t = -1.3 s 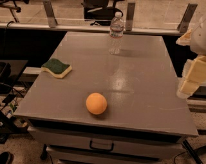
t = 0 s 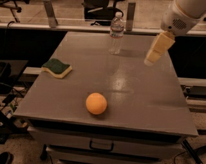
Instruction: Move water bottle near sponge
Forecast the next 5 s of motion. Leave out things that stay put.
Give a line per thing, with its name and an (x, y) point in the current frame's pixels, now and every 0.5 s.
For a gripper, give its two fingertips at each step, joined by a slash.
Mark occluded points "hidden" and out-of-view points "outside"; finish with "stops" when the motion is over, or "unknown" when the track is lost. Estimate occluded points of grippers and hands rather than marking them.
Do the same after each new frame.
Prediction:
clear plastic water bottle: (117, 34) (117, 34) (117, 34) (117, 34) (117, 34) (116, 34) (116, 34) (109, 31) (97, 30) (85, 33) (78, 38)
robot gripper with yellow fingers: (148, 63)/(154, 43) (136, 53)/(141, 38) (124, 44)/(128, 34) (116, 40)/(121, 30) (110, 38)/(115, 29) (108, 37)/(113, 29) (110, 34)/(112, 29) (103, 32)/(106, 27) (91, 32)/(95, 27) (80, 35)/(83, 29) (73, 39)/(77, 33)

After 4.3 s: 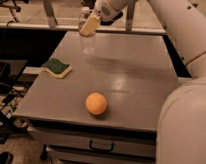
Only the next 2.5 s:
clear plastic water bottle: (87, 31) (80, 36) (74, 41) (73, 41) stops
robot gripper with yellow fingers: (82, 33)/(85, 28) (75, 37)/(79, 32) (69, 42)/(72, 36) (68, 42)/(71, 36) (67, 44)/(71, 35) (66, 47)/(72, 34)

